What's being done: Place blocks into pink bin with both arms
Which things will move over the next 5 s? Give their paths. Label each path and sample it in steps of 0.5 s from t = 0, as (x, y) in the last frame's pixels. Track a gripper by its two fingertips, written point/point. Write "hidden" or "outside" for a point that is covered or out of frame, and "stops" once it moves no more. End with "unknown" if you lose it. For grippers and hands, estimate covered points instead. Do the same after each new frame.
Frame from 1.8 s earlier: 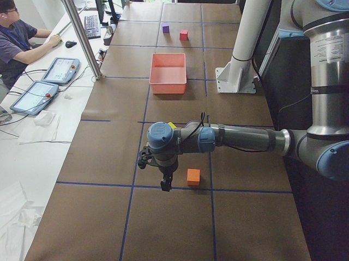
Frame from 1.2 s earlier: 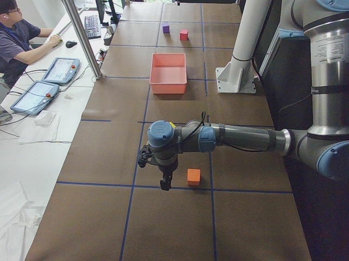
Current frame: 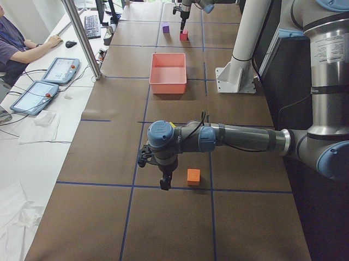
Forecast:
red block: (184, 35) (184, 35) (184, 35) (180, 38) (176, 41) (174, 51) (177, 72) stops
robot's left gripper: (169, 187)/(174, 168) (169, 187)/(174, 168) (169, 187)/(174, 168) (169, 187)/(174, 168) (169, 187)/(174, 168) (169, 186)/(174, 168) (167, 184)/(173, 165) (148, 171)/(158, 155) (146, 153)/(157, 140) (157, 138)/(169, 128) (166, 133)/(177, 124)
robot's right gripper: (182, 32)/(184, 27) (185, 35)/(186, 30) (186, 37)/(186, 33) (185, 37)/(185, 33) (178, 41)/(178, 38) (174, 51)/(175, 47) (174, 57)/(175, 50) (171, 53)/(173, 46) (167, 39)/(167, 33) (170, 24)/(168, 18) (175, 13)/(171, 8)

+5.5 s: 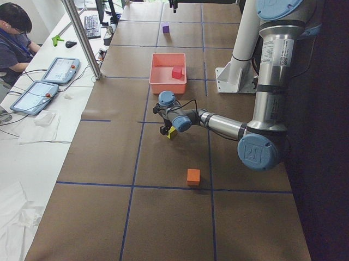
yellow block: (171, 131) (168, 114) (166, 96) (164, 83) (167, 79) stops
robot's left gripper: (167, 134)/(178, 125) (168, 130)/(175, 123) (164, 105)/(169, 99) (164, 79)/(167, 73) (168, 71)/(171, 61) (169, 71)/(172, 61) (169, 71)/(172, 61) (169, 71)/(172, 61) (169, 72)/(173, 61) (169, 72)/(173, 61) (168, 78)/(173, 67)
robot's right gripper: (176, 12)/(172, 7) (176, 12)/(172, 7) (177, 10)/(173, 6) (178, 8)/(173, 3) (179, 7)/(174, 3) (174, 13)/(170, 9) (169, 21)/(166, 16) (169, 27)/(165, 22) (170, 30)/(166, 25) (167, 31)/(164, 27) (163, 33)/(161, 30)

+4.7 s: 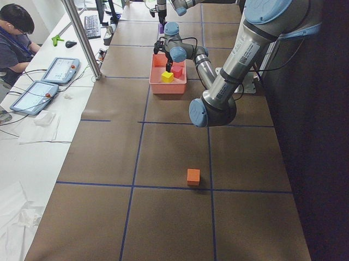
purple block: (163, 29) hidden hidden (167, 51) (164, 56) (162, 62) (160, 66) stops
orange block: (194, 177) (194, 177) (194, 177) (194, 177) (194, 177) (194, 177) (194, 177) (194, 177) (194, 177) (192, 175) (189, 170)
robot's left gripper: (169, 73)/(173, 62) (166, 80)/(172, 70) (157, 89)/(164, 78) (152, 103)/(161, 93) (154, 120)/(163, 109) (167, 148)/(174, 134) (180, 174)/(183, 158) (187, 184)/(188, 167) (191, 185)/(192, 169) (193, 186)/(194, 170) (193, 187)/(194, 172)
robot's right gripper: (165, 31)/(163, 28) (162, 36)/(161, 33) (162, 46)/(163, 43) (168, 52)/(169, 48) (173, 58)/(174, 52) (170, 54)/(172, 48) (170, 49)/(171, 43) stops

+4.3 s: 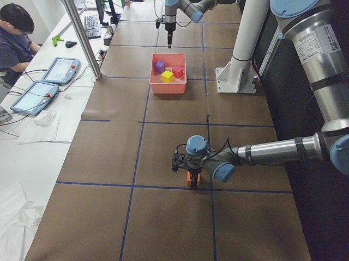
orange block: (194, 177) (190, 171) (187, 166) (183, 161) (175, 128) (167, 95) (168, 82) (174, 79) stops
robot's left gripper: (193, 185)/(194, 169) (193, 187)/(194, 172) (192, 184)/(193, 173) (182, 165)/(184, 156) (170, 137)/(172, 128) (161, 104)/(163, 95) (171, 76)/(171, 69) (171, 72)/(171, 63) (170, 83)/(171, 73) (154, 104)/(160, 94) (144, 141)/(152, 127)
robot's right gripper: (170, 48)/(171, 42) (170, 48)/(171, 42) (170, 48)/(171, 42) (170, 47)/(170, 40) (168, 41)/(168, 35) (167, 30)/(165, 24) (169, 16)/(165, 11) (172, 10)/(168, 5) (178, 3)/outside outside outside

